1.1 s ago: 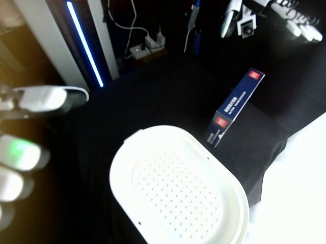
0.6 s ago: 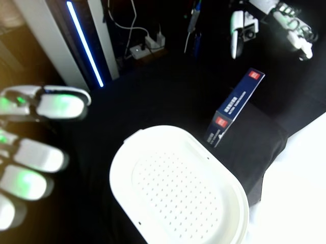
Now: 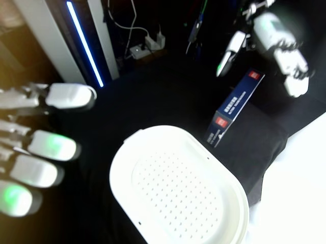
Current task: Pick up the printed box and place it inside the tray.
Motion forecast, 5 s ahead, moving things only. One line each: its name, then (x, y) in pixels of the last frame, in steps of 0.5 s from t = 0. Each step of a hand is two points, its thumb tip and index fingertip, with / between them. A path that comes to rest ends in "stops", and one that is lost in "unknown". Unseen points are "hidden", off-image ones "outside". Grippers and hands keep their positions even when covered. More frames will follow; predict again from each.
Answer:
printed calculator box: (234, 108) (234, 108) (229, 106) (236, 102) (219, 97) (193, 96) (176, 101) (167, 97) (163, 95) (169, 101) (158, 109)
left robot hand: (94, 95)/(91, 96) (95, 99)/(85, 98) (98, 102)/(93, 89) (102, 107)/(99, 92) (111, 103)/(118, 93) (128, 93)/(152, 86) (140, 84)/(178, 90) (137, 83)/(186, 97) (142, 87)/(180, 103) (143, 94)/(179, 110) (130, 99)/(161, 111)
right robot hand: (218, 75)/(292, 94) (211, 91)/(268, 115) (219, 92)/(240, 110) (229, 85)/(244, 104) (219, 67)/(232, 95) (200, 57)/(210, 91) (190, 65)/(195, 101) (184, 64)/(188, 97) (182, 65)/(182, 101) (153, 41)/(236, 84) (175, 34)/(256, 60)

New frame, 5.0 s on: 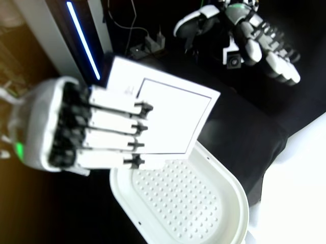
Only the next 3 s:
printed calculator box: (158, 109) (160, 112) (146, 166) (166, 186) (206, 174) (202, 195) (198, 199)
left robot hand: (130, 99)/(161, 111) (140, 96)/(178, 87) (132, 148)/(177, 136) (163, 155)/(231, 152) (176, 137)/(235, 127) (171, 131)/(229, 119) (165, 124)/(218, 108)
right robot hand: (175, 34)/(256, 60) (175, 21)/(247, 34) (176, 23)/(241, 40) (179, 23)/(246, 42) (183, 26)/(249, 43) (184, 26)/(250, 44) (188, 20)/(259, 35)

